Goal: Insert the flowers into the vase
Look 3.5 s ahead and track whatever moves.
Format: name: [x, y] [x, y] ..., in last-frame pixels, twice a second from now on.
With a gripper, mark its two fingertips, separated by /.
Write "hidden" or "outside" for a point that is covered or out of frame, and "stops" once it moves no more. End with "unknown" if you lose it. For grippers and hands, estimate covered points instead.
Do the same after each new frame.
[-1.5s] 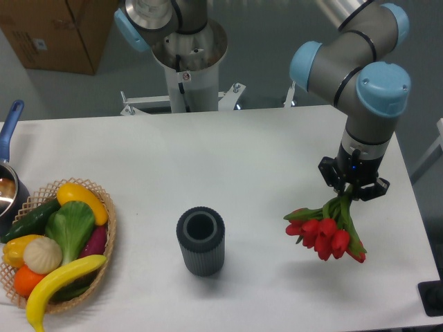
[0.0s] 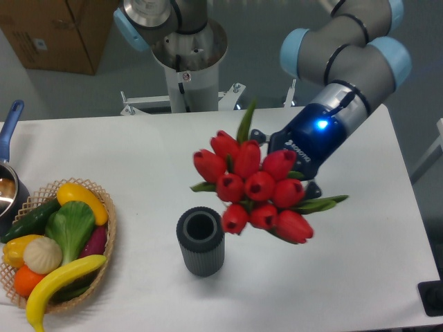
red tulip bouquet: [258, 188] [214, 180] [204, 183] [212, 191] [220, 198] [220, 205] [196, 208] [191, 210]
dark gray ribbed vase: [201, 241] [201, 241] [201, 241] [205, 241] [208, 240] [211, 240] stops
gripper: [245, 205]/[245, 205] [200, 203]/[200, 203] [196, 207]/[196, 207] [197, 222]/[191, 216] [215, 236]/[189, 204] [242, 225]/[209, 193] [238, 226]/[205, 195] [257, 222]/[222, 193]

